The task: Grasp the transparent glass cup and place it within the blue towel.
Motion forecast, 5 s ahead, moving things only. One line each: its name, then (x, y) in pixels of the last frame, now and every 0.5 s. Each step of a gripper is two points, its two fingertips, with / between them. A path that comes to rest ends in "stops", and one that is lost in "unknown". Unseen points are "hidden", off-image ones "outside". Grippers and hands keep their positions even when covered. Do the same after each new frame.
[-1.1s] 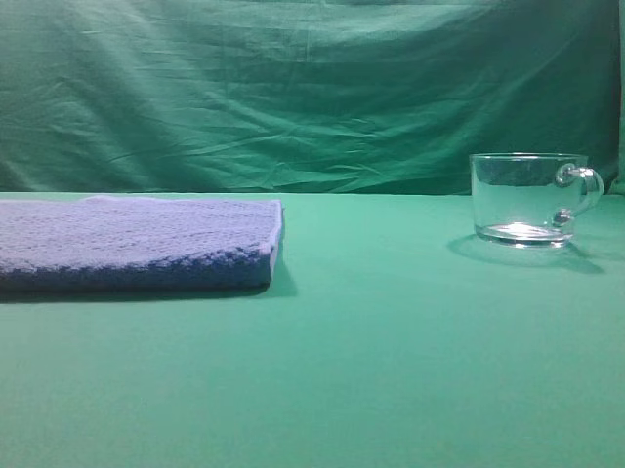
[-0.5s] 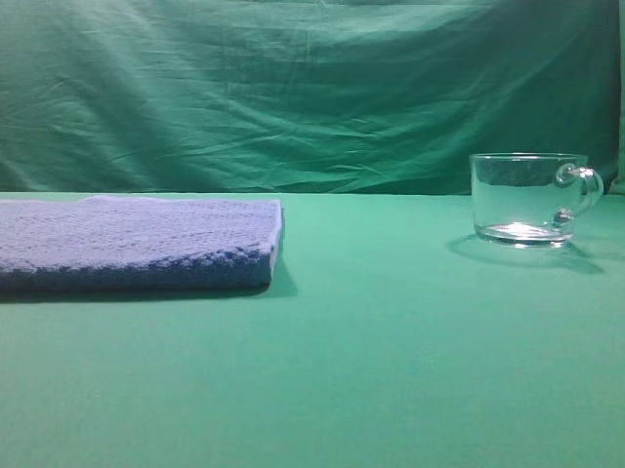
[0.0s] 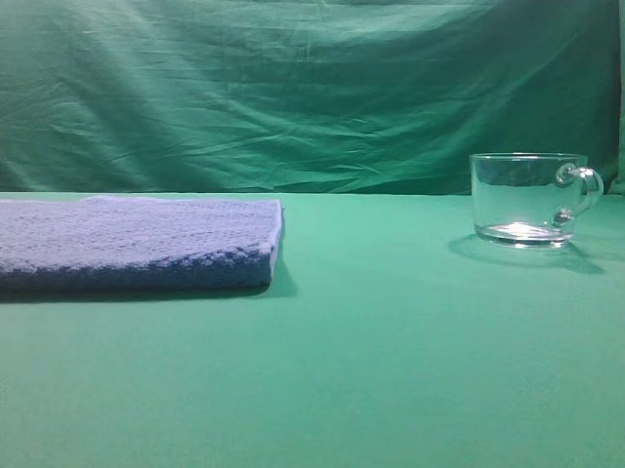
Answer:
transparent glass cup: (531, 199) (531, 199) (531, 199) (531, 199) (531, 199) (531, 199) (525, 197) (490, 163) (237, 124) (52, 113) (41, 171)
black robot gripper: outside outside outside outside outside (547, 150)/(564, 157) (558, 224)/(584, 223) (520, 183)/(545, 185) (271, 151)/(295, 153) (83, 132)/(115, 133) (54, 146)/(113, 144)

